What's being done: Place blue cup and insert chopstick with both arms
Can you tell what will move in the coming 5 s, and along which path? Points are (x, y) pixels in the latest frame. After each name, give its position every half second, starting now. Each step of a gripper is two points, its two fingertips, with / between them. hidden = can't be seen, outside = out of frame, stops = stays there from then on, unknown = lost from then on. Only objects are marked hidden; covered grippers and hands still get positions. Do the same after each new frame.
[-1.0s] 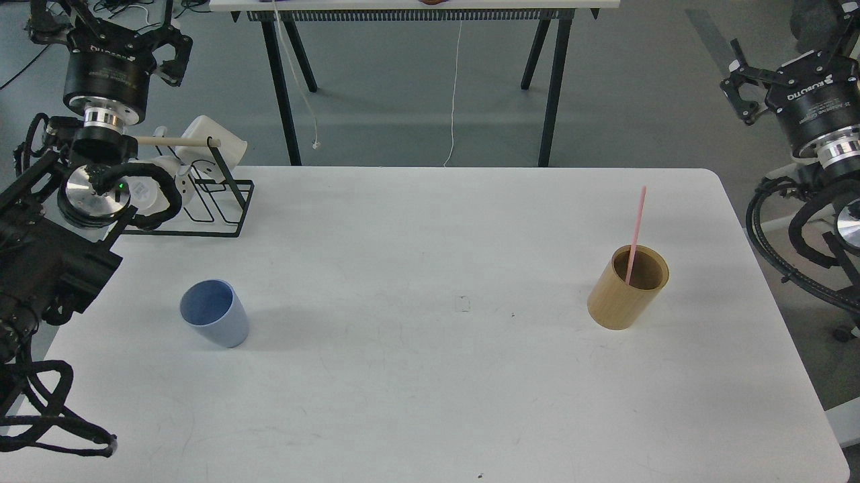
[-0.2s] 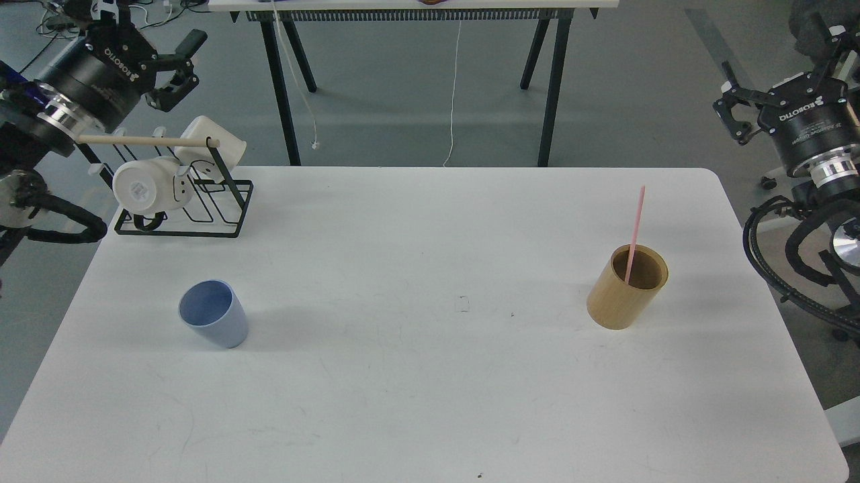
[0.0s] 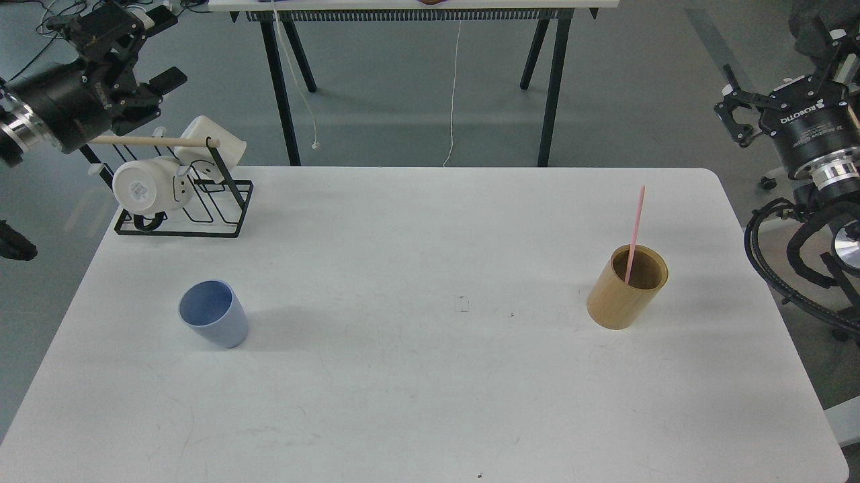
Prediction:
blue cup: (214, 314) (214, 314) (214, 314) (210, 316) (234, 297) (394, 271) (469, 347) stops
robot's left gripper: (170, 15)/(182, 71) (210, 183)/(176, 189) (188, 280)/(153, 260) (184, 290)/(178, 287) (215, 278)/(214, 277) (390, 237)/(388, 235) (464, 322)/(463, 320) (461, 320)/(455, 309) (467, 209)/(429, 181) outside/(305, 22) (111, 58)/(179, 88)
robot's right gripper: (812, 20)/(731, 63) (824, 16)/(742, 61) (829, 8)/(745, 54) (827, 9)/(744, 55) (828, 8)/(744, 54) outside outside outside outside/(770, 60) (759, 72)/(738, 129) (679, 157)/(713, 169)

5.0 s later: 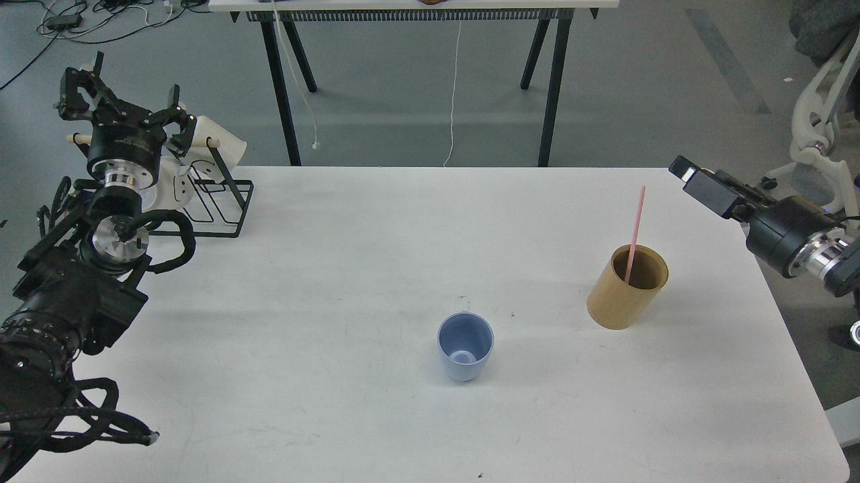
pink chopstick: (632, 251) (632, 251) (642, 221) (657, 180) (645, 104) (481, 182) (474, 251) (479, 281) (475, 303) stops
robot's left gripper: (112, 60)/(180, 90) (136, 68)/(202, 96) (132, 55)/(198, 85) (118, 50)/(187, 80) (101, 45)/(171, 75) (101, 35)/(172, 66) (81, 24)/(156, 56) (80, 21)/(156, 53) (81, 21)/(157, 53) (87, 18)/(162, 51) (91, 17)/(165, 50)
robot's right gripper: (678, 159)/(713, 170) (642, 210)/(672, 209) (623, 221)/(630, 221) (638, 214)/(638, 214) (662, 67)/(662, 67) (470, 163)/(470, 163) (474, 217)/(475, 217) (475, 248)/(482, 247) (469, 259)/(489, 254) (565, 36)/(578, 77) outside/(670, 37)

